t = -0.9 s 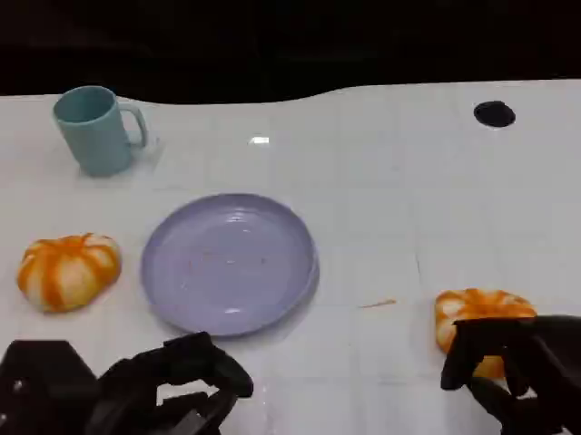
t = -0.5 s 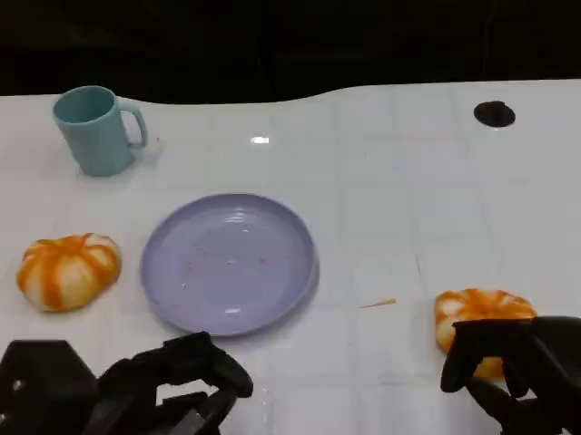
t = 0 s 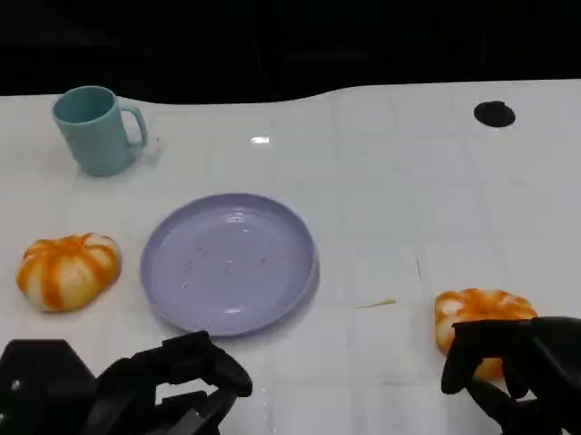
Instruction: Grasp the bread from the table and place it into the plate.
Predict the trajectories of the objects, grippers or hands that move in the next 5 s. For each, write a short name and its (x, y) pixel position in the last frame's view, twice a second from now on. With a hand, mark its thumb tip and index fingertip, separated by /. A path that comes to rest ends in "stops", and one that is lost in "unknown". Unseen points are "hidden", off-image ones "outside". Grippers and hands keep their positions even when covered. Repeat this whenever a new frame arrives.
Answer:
orange-striped bread roll: (485, 333) (485, 333) (485, 333) (485, 333) (483, 332) (475, 324) (464, 307) (446, 293) (373, 270) (311, 259) (259, 254)
left robot hand: (230, 391)/(247, 391) (228, 390)/(245, 390) (227, 390)/(244, 391) (229, 389)/(246, 389) (230, 387)/(248, 388) (231, 388)/(249, 388) (233, 386)/(250, 387) (235, 385)/(253, 386) (242, 389)/(260, 389) (250, 394)/(269, 393) (257, 398)/(275, 397)
right robot hand: (470, 384)/(448, 389) (474, 377)/(443, 372) (481, 372)/(448, 324) (479, 384)/(449, 306) (471, 390)/(449, 301) (456, 369)/(442, 295) (444, 340)/(431, 285) (424, 332)/(415, 282) (353, 312)/(344, 263) (295, 300)/(279, 246) (248, 290)/(226, 230)

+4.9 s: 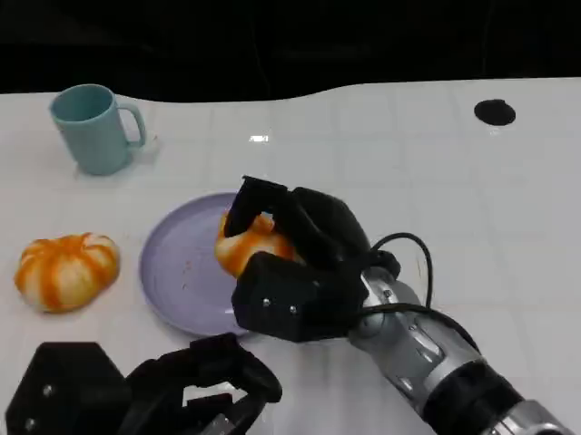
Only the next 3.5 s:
orange-striped bread roll: (261, 249) (247, 274) (237, 288) stops
left robot hand: (257, 398)/(275, 397) (257, 397)/(275, 397) (258, 395)/(276, 394) (257, 392)/(275, 391) (255, 390)/(273, 390) (251, 389)/(269, 389) (242, 390)/(260, 390) (238, 391)/(256, 391)
right robot hand: (250, 290)/(228, 233) (240, 292)/(219, 219) (254, 299)/(229, 214) (312, 340)/(276, 247) (387, 361)/(354, 321) (448, 377)/(418, 375) (472, 383)/(445, 388) (471, 385)/(447, 386)

